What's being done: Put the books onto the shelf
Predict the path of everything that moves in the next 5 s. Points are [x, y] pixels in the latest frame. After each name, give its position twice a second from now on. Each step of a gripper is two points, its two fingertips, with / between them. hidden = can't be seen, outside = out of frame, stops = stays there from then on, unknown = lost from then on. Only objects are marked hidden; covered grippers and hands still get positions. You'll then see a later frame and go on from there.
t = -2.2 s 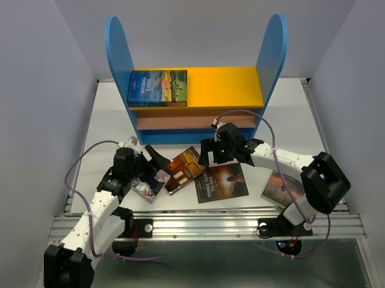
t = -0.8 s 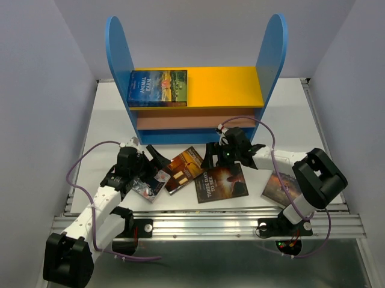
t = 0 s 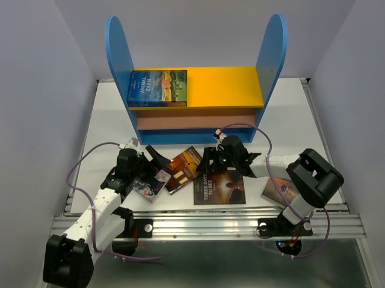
brown Edward Tulane book: [183, 170] [183, 170] [182, 168] [182, 167] [184, 166] [185, 166] [185, 164] [190, 163] [192, 157] [191, 146] [213, 84]
robot's left gripper: [157, 171]/[169, 161] [157, 170]/[169, 161] [158, 170]/[170, 161] [172, 168]/[186, 165] [178, 172]/[198, 176] [177, 169]/[197, 174] [180, 167]/[198, 173] [187, 168]/[196, 172] [193, 169]/[196, 170] [187, 149]/[191, 150] [206, 92]/[210, 95]
robot's right gripper: [196, 170]/[207, 169] [201, 168]/[205, 169] [200, 164]/[204, 164] [202, 160]/[203, 160] [203, 160]/[204, 160] [201, 158]/[202, 158] [201, 159]/[202, 160] [201, 160]/[202, 161] [200, 153]/[209, 157] [223, 143]/[239, 152] [227, 153]/[244, 161]

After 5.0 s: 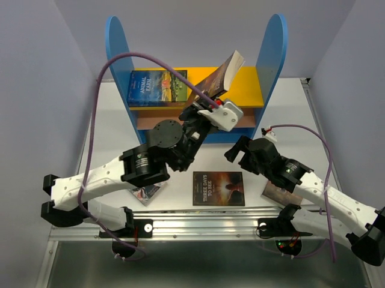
brown Edward Tulane book: [213, 84] [182, 66] [164, 67] [160, 74] [158, 80] [156, 85] stops
robot's left gripper: [206, 92]/[210, 95] [184, 65]/[185, 68] [171, 69]/[172, 72] [169, 80]/[169, 83] [163, 83]/[164, 86] [161, 86]/[162, 92] [160, 82]/[163, 96] [159, 81]/[162, 99] [160, 86]/[161, 105] [159, 87]/[160, 106] [157, 78]/[166, 103]

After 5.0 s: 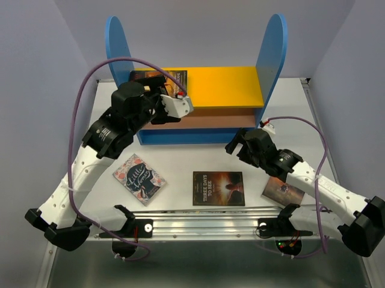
dark Three Days to See book: [218, 188] [218, 188] [218, 188] [218, 188] [220, 186] [222, 183] [220, 183] [221, 181] [223, 179] [220, 171] [215, 162]
robot's left gripper: [157, 78]/[166, 103] [154, 92]/[178, 99] [177, 168]/[192, 169] [191, 204]/[206, 207] [196, 202]/[212, 205] [190, 175]/[207, 175] [189, 176]/[205, 176] [196, 181]/[205, 181] [198, 180]/[201, 180] [195, 176]/[206, 177] [193, 145]/[210, 157]
robot's right gripper: [228, 146]/[245, 155] [226, 146]/[244, 154] [227, 167]/[245, 173] [230, 176]/[249, 182] [229, 179]/[247, 185] [225, 176]/[243, 183] [234, 165]/[252, 172] [228, 168]/[244, 174] [230, 166]/[239, 170] [236, 169]/[236, 169] [230, 159]/[230, 159]

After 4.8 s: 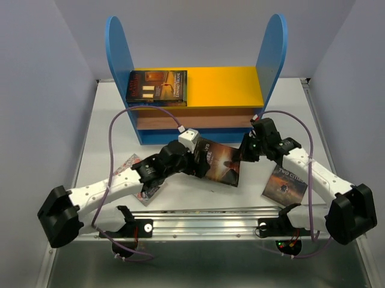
dark Three Days to See book: [216, 162] [214, 163] [215, 158] [214, 155] [212, 151] [212, 156] [212, 162] [226, 140] [222, 107] [194, 77] [176, 73]
robot's left gripper: [192, 159]/[210, 167] [193, 137]/[209, 152] [237, 136]/[236, 162] [220, 157]/[213, 179] [214, 156]/[211, 177] [214, 156]/[213, 165] [207, 163]/[207, 164] [212, 136]/[212, 138] [233, 115]/[233, 117] [197, 69]/[197, 71] [183, 71]/[183, 73]
robot's right gripper: [233, 158]/[233, 158] [231, 155]/[231, 155] [233, 151]/[233, 151] [230, 148]/[230, 148] [230, 146]/[230, 147] [228, 150]/[228, 150] [225, 145]/[235, 160] [247, 141]/[263, 155] [249, 151]/[266, 162] [243, 150]/[260, 160] [240, 151]/[257, 161]

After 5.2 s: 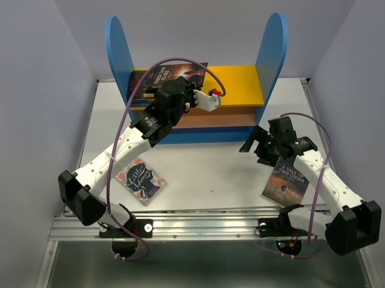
dark Three Days to See book: [174, 77] [167, 80] [159, 81] [158, 82] stops
robot's left gripper: [183, 78]/[183, 80] [172, 82]/[172, 84] [166, 83]/[167, 85] [163, 83]/[165, 89] [162, 79]/[165, 94] [161, 81]/[164, 99] [159, 80]/[164, 106] [155, 64]/[180, 77] [159, 106]/[159, 106] [165, 108]/[165, 108] [160, 105]/[160, 105]
robot's right gripper: [240, 151]/[257, 161] [240, 151]/[257, 161] [239, 151]/[256, 162] [239, 151]/[256, 161] [239, 150]/[256, 161] [239, 149]/[256, 160] [237, 150]/[254, 159] [214, 145]/[230, 143] [211, 100]/[217, 98] [201, 86]/[202, 85] [188, 86]/[189, 85]

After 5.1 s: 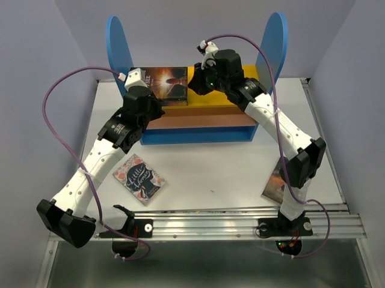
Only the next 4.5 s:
floral Little Women book: [140, 179] [140, 179] [140, 179] [140, 179] [140, 179] [140, 179] [137, 177] [134, 176] [131, 177] [135, 179]
robot's left gripper: [160, 104]/[160, 104] [153, 101]/[153, 101] [146, 99]/[146, 99] [127, 141]/[144, 129] [130, 181]/[141, 163] [130, 180]/[138, 161] [122, 175]/[129, 157] [122, 174]/[129, 155] [122, 173]/[129, 154] [129, 170]/[138, 153]
robot's right gripper: [187, 85]/[189, 85] [186, 85]/[188, 85] [187, 85]/[188, 84] [206, 98]/[223, 94] [192, 166]/[206, 157] [160, 181]/[172, 171] [150, 182]/[160, 173] [150, 185]/[157, 179] [150, 180]/[150, 180] [157, 179]/[157, 179]

